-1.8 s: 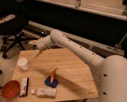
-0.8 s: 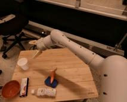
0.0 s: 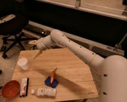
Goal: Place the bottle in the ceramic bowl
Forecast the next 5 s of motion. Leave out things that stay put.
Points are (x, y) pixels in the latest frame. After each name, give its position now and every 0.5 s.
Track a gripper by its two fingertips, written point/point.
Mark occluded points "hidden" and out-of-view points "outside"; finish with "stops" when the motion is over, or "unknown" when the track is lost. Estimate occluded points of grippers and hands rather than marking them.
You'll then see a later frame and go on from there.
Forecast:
robot's right gripper: (29, 44)/(32, 59) (29, 45)/(32, 59) (27, 50)/(32, 65) (27, 59)/(32, 74) (26, 67)/(31, 83) (28, 76)/(32, 93) (31, 78)/(35, 95) (32, 83)/(37, 99) (33, 85)/(38, 101) (36, 87)/outside (37, 89)/outside

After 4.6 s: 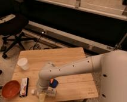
clear plastic bottle with white cap: (45, 92) (45, 92) (45, 92) (45, 92) (45, 93) (45, 93) (44, 91) (40, 86) (31, 76) (18, 70) (9, 74)
orange toy carrot: (53, 76) (53, 76) (53, 76) (53, 76) (53, 75) (52, 74) (51, 73) (51, 72) stops
blue sponge: (51, 82) (51, 82) (51, 82) (51, 82) (51, 82) (51, 81) (50, 79) (49, 78) stops
robot's right gripper: (36, 88)/outside (37, 88)/outside (37, 86)/(42, 101) (38, 86)/(43, 101) (38, 90)/(41, 99) (39, 93)/(40, 96) (39, 93)/(40, 96) (35, 89)/(36, 92) (26, 77)/(27, 80) (9, 71)/(10, 73) outside

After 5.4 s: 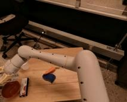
clear plastic bottle with white cap: (7, 78) (6, 81) (4, 84) (4, 87) (5, 89) (6, 90) (6, 90) (6, 90) (7, 89) (9, 87) (13, 82)
red-brown ceramic bowl: (11, 89) (11, 89) (11, 89) (11, 89) (11, 89) (11, 89) (11, 89) (11, 89) (11, 89) (13, 87) (18, 81)
black and white snack box: (24, 87) (24, 87) (24, 87) (24, 87) (24, 87) (24, 87) (24, 87) (24, 87) (24, 87) (25, 87) (29, 86)
robot's right gripper: outside outside outside outside outside outside outside outside outside outside/(1, 95) (5, 79)/(11, 90)

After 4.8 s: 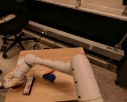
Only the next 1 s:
robot's right gripper: (4, 82)/(9, 90) (5, 79)/(11, 90) (5, 80)/(11, 90)

